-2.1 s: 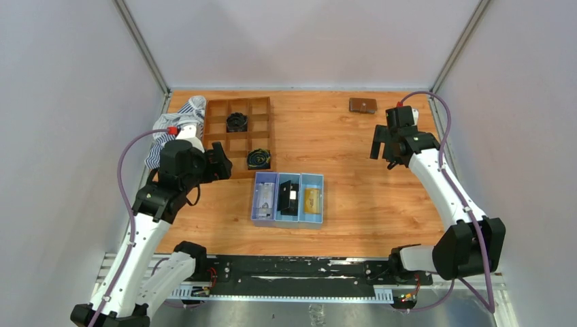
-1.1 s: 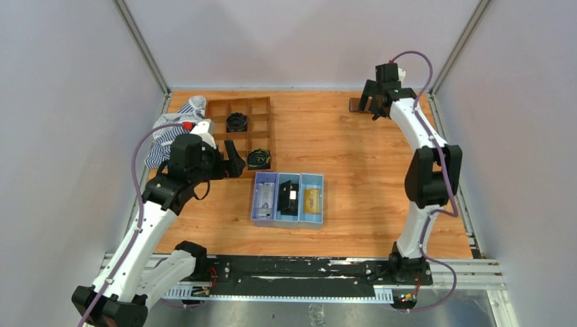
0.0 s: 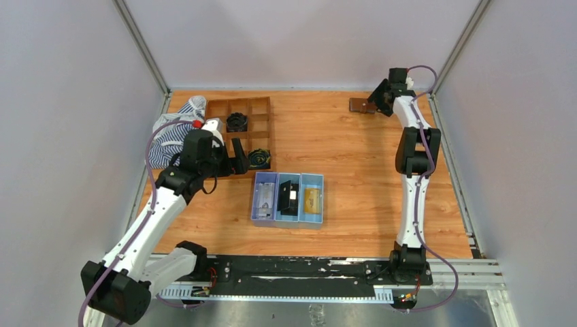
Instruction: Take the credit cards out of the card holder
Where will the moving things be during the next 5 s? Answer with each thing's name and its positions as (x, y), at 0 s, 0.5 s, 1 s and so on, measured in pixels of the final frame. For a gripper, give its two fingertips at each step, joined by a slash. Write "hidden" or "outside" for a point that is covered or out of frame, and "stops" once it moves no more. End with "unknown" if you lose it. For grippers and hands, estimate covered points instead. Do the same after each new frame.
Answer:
brown leather card holder: (362, 106) (360, 110) (365, 158) (365, 183) (365, 193) (364, 193) (360, 197) (355, 206) (349, 216) (345, 223) (342, 223)
blue three-compartment tray: (288, 200) (288, 200) (288, 200) (288, 200) (284, 199) (274, 199) (267, 200) stops
robot's left gripper: (225, 165)/(250, 163) (230, 165)/(254, 162) (258, 170)/(281, 171) (311, 172)/(334, 177) (336, 198)/(359, 203) (318, 197)/(342, 199) (332, 200)/(355, 204) (333, 201)/(355, 205) (324, 196)/(348, 199) (322, 197)/(344, 200) (324, 204)/(341, 206)
robot's right gripper: (370, 96)/(381, 105) (373, 100)/(373, 100) (379, 151)/(379, 151) (382, 190)/(388, 196) (385, 180)/(392, 185) (376, 173)/(383, 177) (363, 184)/(369, 188) (354, 207)/(362, 215) (346, 217)/(357, 226) (351, 219)/(366, 226) (345, 225)/(352, 229)

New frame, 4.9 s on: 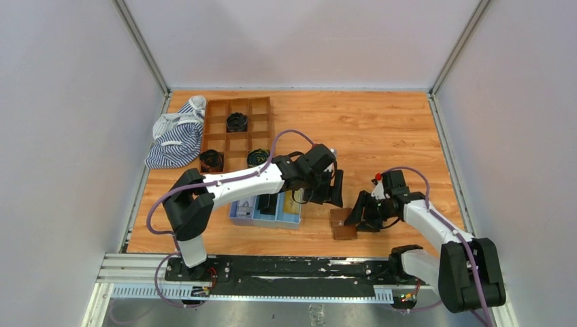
brown leather card holder: (343, 223) (337, 221) (338, 220) (338, 220) (338, 219) (336, 218) (333, 220) stops
robot's left gripper: (324, 203)/(342, 205) (323, 214)/(338, 216) (330, 215)/(343, 219) (336, 215)/(339, 216) (327, 212)/(327, 212) (329, 201)/(329, 201) (341, 203)/(341, 203) (324, 204)/(324, 204) (331, 214)/(331, 214) (370, 212)/(370, 212) (338, 194)/(361, 203)
robot's right gripper: (345, 223)/(355, 229) (346, 224)/(346, 224) (347, 222)/(347, 222) (347, 222)/(347, 222) (349, 222)/(349, 222) (357, 215)/(367, 220) (355, 209)/(363, 213) (339, 221)/(345, 224) (341, 217)/(341, 217) (369, 210)/(378, 216) (369, 211)/(379, 217)

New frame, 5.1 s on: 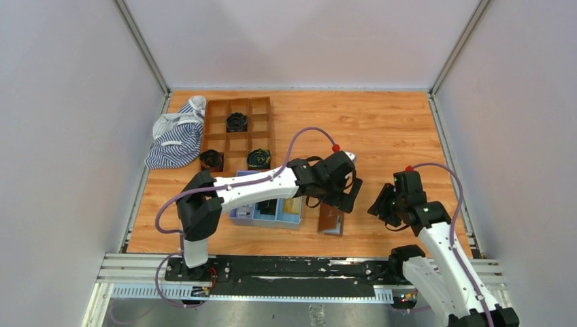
brown leather card holder: (331, 219) (337, 219) (347, 219) (346, 217) (340, 213) (337, 211) (332, 211) (331, 209) stops
robot's left gripper: (328, 198)/(352, 209) (322, 215)/(341, 225) (339, 214)/(352, 220) (331, 200)/(345, 204) (319, 194)/(333, 199) (313, 197)/(327, 202) (311, 194)/(328, 201) (302, 178)/(321, 183) (295, 170)/(315, 174) (317, 187)/(331, 189) (322, 199)/(332, 200)
robot's right gripper: (369, 210)/(379, 216) (367, 208)/(376, 214) (374, 201)/(384, 207) (359, 215)/(364, 219) (350, 213)/(355, 219) (346, 207)/(350, 212) (334, 204)/(339, 209) (324, 194)/(329, 198) (311, 186)/(318, 191) (335, 181)/(341, 186) (349, 204)/(356, 210)

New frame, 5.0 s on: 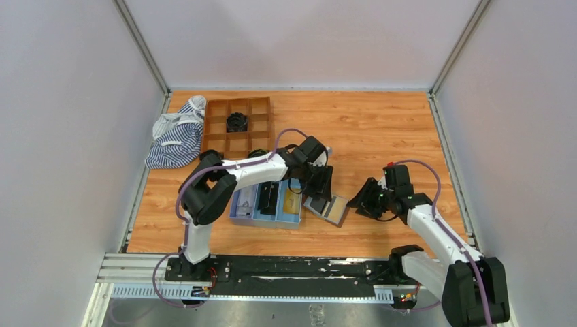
brown leather card holder: (326, 208) (329, 206) (329, 206) (337, 212) (350, 216) stops
black credit card: (318, 202) (321, 202) (321, 201) (328, 209) (342, 216) stops
robot's left gripper: (321, 199)/(331, 200) (334, 202)/(349, 206) (314, 179)/(334, 186) (320, 201)/(339, 208) (328, 208)/(346, 213) (337, 208)/(348, 209) (335, 213)/(337, 213) (337, 198)/(337, 198) (323, 201)/(326, 202) (323, 210)/(332, 213) (325, 215)/(333, 216)
robot's right gripper: (347, 204)/(355, 210) (361, 199)/(369, 205) (359, 201)/(367, 207) (359, 200)/(366, 206) (359, 203)/(366, 208) (350, 210)/(354, 213) (348, 214)/(352, 216) (345, 217)/(346, 217) (345, 214)/(345, 214) stops

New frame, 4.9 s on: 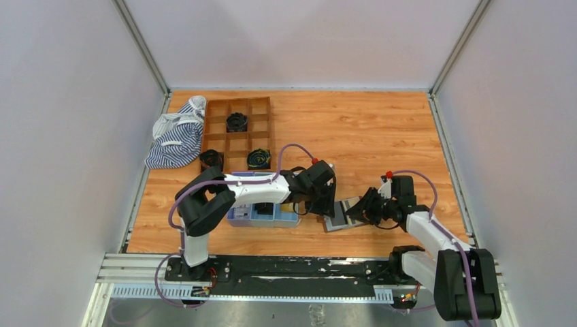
black credit card: (338, 214) (346, 209) (346, 209) (346, 210) (345, 209) (344, 209) (348, 210) (351, 211) (354, 211) (357, 210) (364, 219)
robot's left gripper: (325, 214)/(334, 216) (334, 204)/(338, 205) (330, 197)/(338, 200) (333, 200)/(344, 204) (333, 205)/(338, 206) (333, 204)/(333, 204) (334, 204)/(334, 204) (333, 203)/(333, 203) (325, 197)/(325, 197) (318, 190)/(324, 192) (326, 197)/(334, 199)
robot's right gripper: (346, 212)/(349, 215) (348, 213)/(351, 216) (350, 213)/(353, 215) (353, 207)/(356, 209) (351, 208)/(351, 209) (351, 209)/(351, 209) (357, 210)/(357, 210) stops

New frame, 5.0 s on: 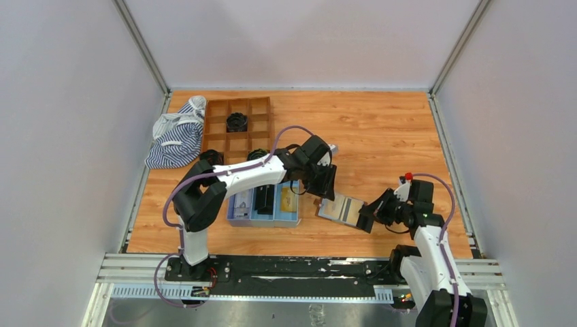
black credit card: (365, 220) (365, 220) (365, 220) (363, 218) (360, 217) (360, 215) (353, 208) (318, 192) (268, 197) stops
robot's left gripper: (327, 197)/(334, 199) (341, 205)/(352, 208) (347, 214)/(360, 216) (351, 217)/(363, 218) (354, 216)/(364, 216) (358, 219)/(359, 219) (357, 212)/(357, 212) (305, 185)/(305, 185) (256, 184)/(256, 184) (259, 187)/(259, 187) (265, 180)/(265, 180)
robot's right gripper: (360, 210)/(360, 210) (369, 209)/(375, 214) (369, 211)/(379, 221) (366, 212)/(373, 222) (363, 214)/(367, 220) (362, 214)/(366, 220) (379, 189)/(389, 199) (383, 189)/(394, 199) (380, 191)/(390, 201) stops

